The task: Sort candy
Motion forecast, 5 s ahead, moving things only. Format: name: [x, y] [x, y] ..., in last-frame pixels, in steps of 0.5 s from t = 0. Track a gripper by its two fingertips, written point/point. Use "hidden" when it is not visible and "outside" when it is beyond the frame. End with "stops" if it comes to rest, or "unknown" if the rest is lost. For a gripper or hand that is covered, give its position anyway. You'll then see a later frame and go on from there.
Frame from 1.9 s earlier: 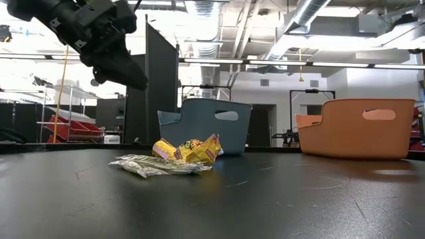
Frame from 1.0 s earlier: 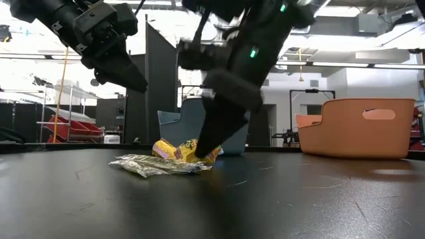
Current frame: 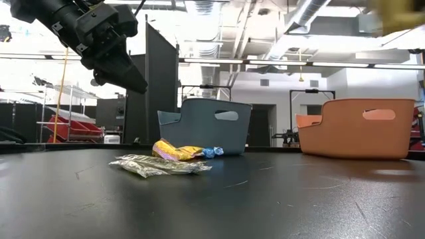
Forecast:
wrapped green candy stick: [163, 163] [163, 163] [163, 163] [163, 163] [163, 163] [161, 161] [167, 157] [175, 153] [169, 164] [170, 163] [178, 155]
wrapped green candy stick: [137, 168] [137, 168] [137, 168] [137, 168] [137, 168] [133, 166] [131, 167] [147, 165] [141, 169] [143, 168] [145, 165]
wrapped blue candy stick: [173, 167] [173, 167] [173, 167] [173, 167] [173, 167] [173, 167] [178, 167] [186, 166] stops
robot's left gripper: [146, 90]/[147, 86] [143, 89]/[143, 84] [153, 109]/[151, 103] [162, 150]/[165, 151] [152, 127]/[132, 129] [138, 161]/[112, 169] [131, 174]/[117, 179] [133, 168]/[129, 169] [138, 166]/[116, 169] [151, 162]/[131, 164] [147, 166]/[138, 167]
robot's right gripper: [422, 11]/[420, 12] outside outside/[424, 29] outside/[262, 20] [220, 65]/[226, 71] [218, 66]/[224, 71] stops

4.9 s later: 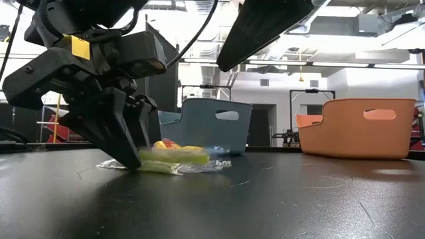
yellow candy bag: [170, 150] [170, 150] [170, 150] [170, 150] [170, 150] [170, 150] [170, 150] [170, 150] [165, 151] [69, 159] [69, 159]
yellow candy bag: [188, 152] [188, 152] [188, 152] [188, 152] [188, 152] [188, 152] [188, 152] [188, 152] [187, 153] [137, 158] [137, 158]
wrapped green candy stick: [177, 156] [184, 153] [193, 114] [198, 86] [202, 80] [206, 68] [210, 66] [212, 74] hidden hidden hidden
wrapped green candy stick: [145, 166] [146, 163] [158, 129] [169, 104] [175, 100] [178, 142] [179, 167] [179, 167] [179, 167] [161, 173] [161, 173]
wrapped blue candy stick: [185, 166] [183, 165] [183, 165] [183, 165] [183, 165] [184, 164] [185, 164] [185, 164] [185, 164] [171, 164] [171, 164]
blue lollipop: [210, 153] [210, 153] [210, 153] [210, 153] [210, 153] [210, 153] [210, 153] [210, 153] [210, 153] [257, 157] [262, 158]
blue-gray basket: [205, 127] [205, 127] [205, 127] [205, 127] [205, 127] [205, 127] [205, 127] [205, 127] [199, 125] [161, 121] [161, 121]
robot's left gripper: [148, 166]/[136, 168] [147, 163]/[146, 163] [163, 124]/[163, 124] [169, 97]/[169, 97] [178, 91]/[178, 91] [191, 73]/[191, 73] [201, 78]/[201, 78] [208, 83]/[208, 83] [192, 99]/[199, 99] [188, 81]/[190, 85] [179, 26]/[171, 12]
robot's right gripper: [218, 66]/[222, 69] [218, 66]/[222, 69] [218, 66]/[222, 69] [225, 46]/[227, 49] [224, 50]/[227, 52] [227, 58]/[227, 60] [229, 57]/[227, 58] [231, 59]/[228, 59] [239, 63]/[233, 61] [241, 61]/[234, 60] [272, 62]/[253, 59]

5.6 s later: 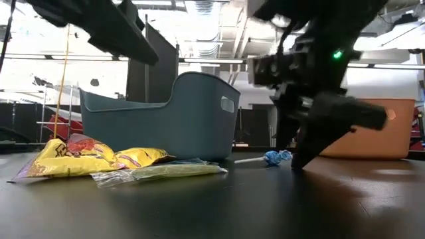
blue lollipop: [268, 158] [271, 156] [270, 148] [279, 125] [286, 71] [302, 14] [317, 18] [317, 19] [330, 50] hidden hidden
robot's left gripper: [154, 59]/[136, 42] [147, 108]/[124, 98] [150, 161]/[133, 164] [151, 163]/[134, 167] [152, 162]/[135, 166] [152, 162]/[136, 166] [152, 162]/[136, 166] [153, 161]/[136, 165] [153, 161]/[136, 165] [155, 161]/[140, 164] [157, 164]/[143, 167]
robot's right gripper: [295, 170]/[280, 150] [281, 171]/[266, 157] [275, 169]/[269, 164] [288, 154]/[285, 153] [301, 98]/[298, 97] [304, 16]/[302, 16] [321, 20]/[321, 21] [318, 19]/[317, 20] [316, 42]/[316, 42] [337, 70]/[342, 69] [331, 71]/[345, 68]

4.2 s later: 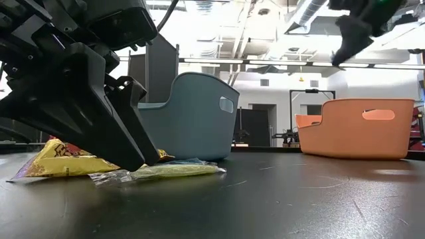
wrapped green candy stick: [160, 173] [159, 173] [161, 172] [174, 170] [207, 77] [205, 16] hidden hidden hidden hidden hidden
wrapped blue candy stick: [170, 164] [170, 164] [172, 163] [179, 164] [216, 136] [216, 180] [207, 185] [204, 184] [198, 182] [193, 179] hidden
robot's left gripper: [153, 161]/[136, 165] [156, 160]/[141, 164] [148, 176]/[131, 180] [148, 179]/[144, 182] [185, 92]/[184, 92] outside [171, 41]/[175, 40] [155, 44]/[156, 36] [104, 61]/[93, 47] [102, 65]/[93, 51] [92, 74]/[81, 60]
robot's right gripper: [334, 64]/[335, 64] [334, 72]/[346, 69] [327, 67]/[341, 65] [320, 50]/[331, 55] [315, 29]/[325, 38] [308, 50]/[317, 52] [294, 31]/[299, 41] [257, 27]/[247, 52] [204, 159]/[205, 148] [221, 200]/[220, 187] [209, 60]/[209, 60]

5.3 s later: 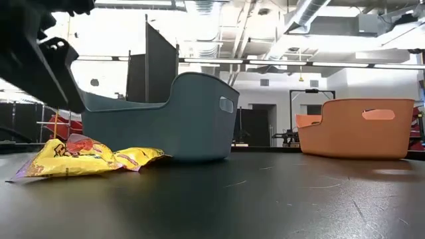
yellow candy bag: [69, 159] [69, 159] [69, 159] [83, 148] [98, 137] [239, 75] [380, 14] hidden hidden hidden hidden
robot's left gripper: [81, 110]/[61, 105] [74, 119]/[51, 112] [77, 119]/[56, 110] [67, 162]/[47, 162] [89, 144]/[86, 143] outside outside outside outside outside outside
robot's right gripper: outside [193, 37]/[201, 36] outside outside outside outside outside outside outside outside outside

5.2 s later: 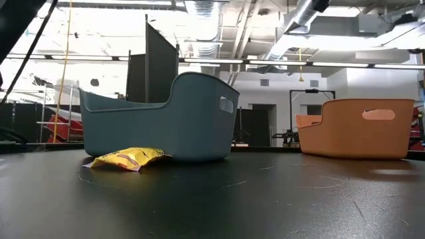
yellow candy bag: [128, 159] [128, 159] [128, 159] [138, 159] [164, 160] [189, 161] [182, 159] [174, 157] [170, 156] hidden hidden
robot's left gripper: outside outside [144, 13]/[144, 13] [80, 131]/[79, 131] [116, 168]/[116, 170] [146, 158]/[141, 155] [150, 71]/[145, 63] [130, 25]/[125, 17] [126, 31]/[121, 23] [126, 32]/[121, 25] [125, 35]/[120, 27]
robot's right gripper: outside outside outside outside outside [220, 25]/[212, 42] [201, 93]/[209, 99] [171, 163]/[189, 152] [184, 159]/[187, 156] outside/[348, 4] outside

